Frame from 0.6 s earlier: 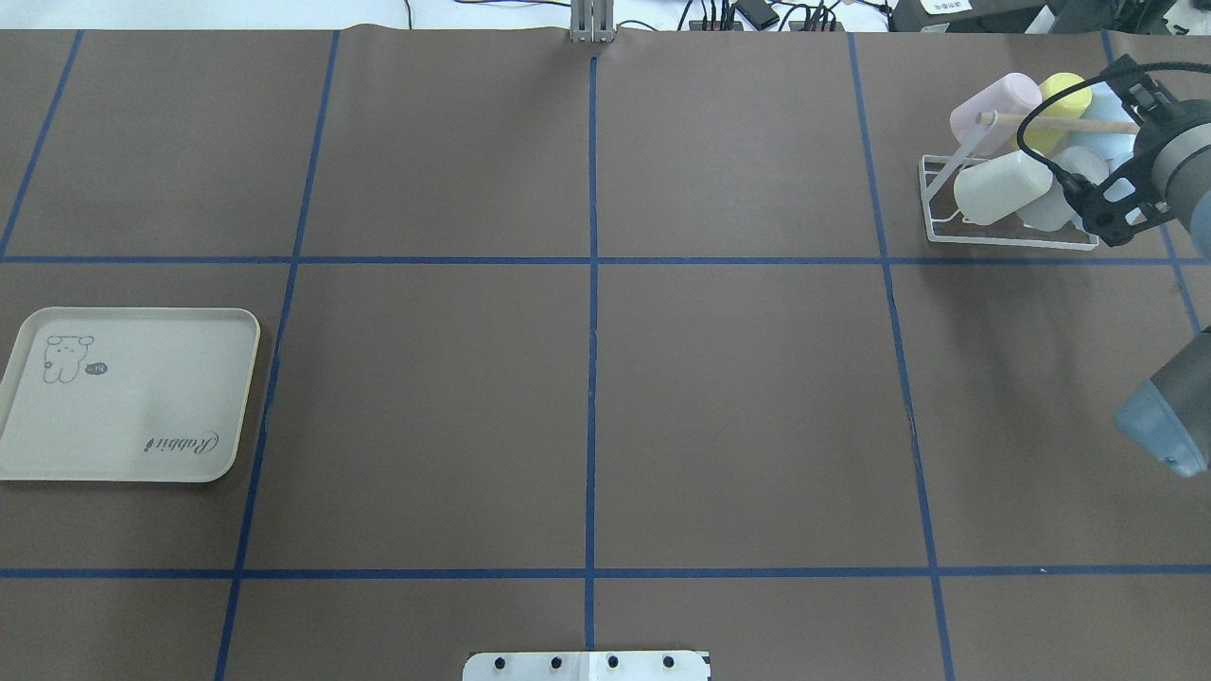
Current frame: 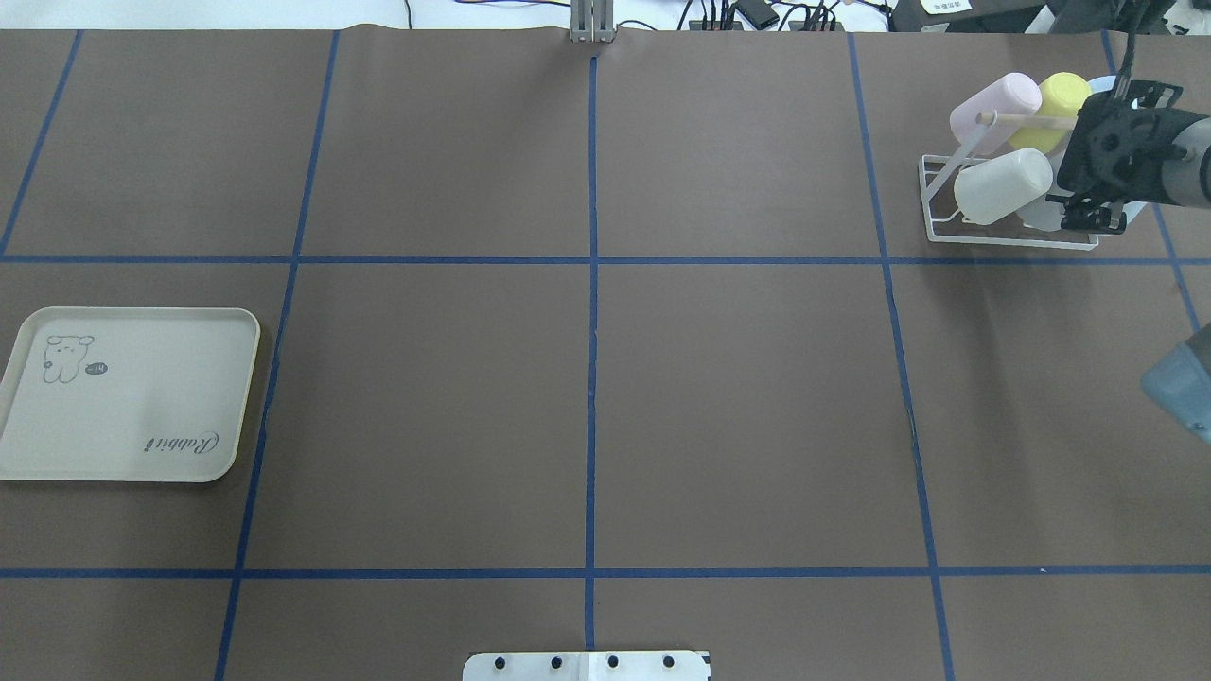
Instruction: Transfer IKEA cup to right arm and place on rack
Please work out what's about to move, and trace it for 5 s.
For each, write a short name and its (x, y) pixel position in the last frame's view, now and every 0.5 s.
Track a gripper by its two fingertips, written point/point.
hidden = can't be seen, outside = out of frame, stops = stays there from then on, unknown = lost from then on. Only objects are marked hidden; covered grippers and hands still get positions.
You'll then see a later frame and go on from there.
robot's right gripper: (1053, 192)/(1081, 115) (1023, 173)/(1074, 121) (1095, 199)/(1161, 170) outside outside outside outside outside outside outside outside

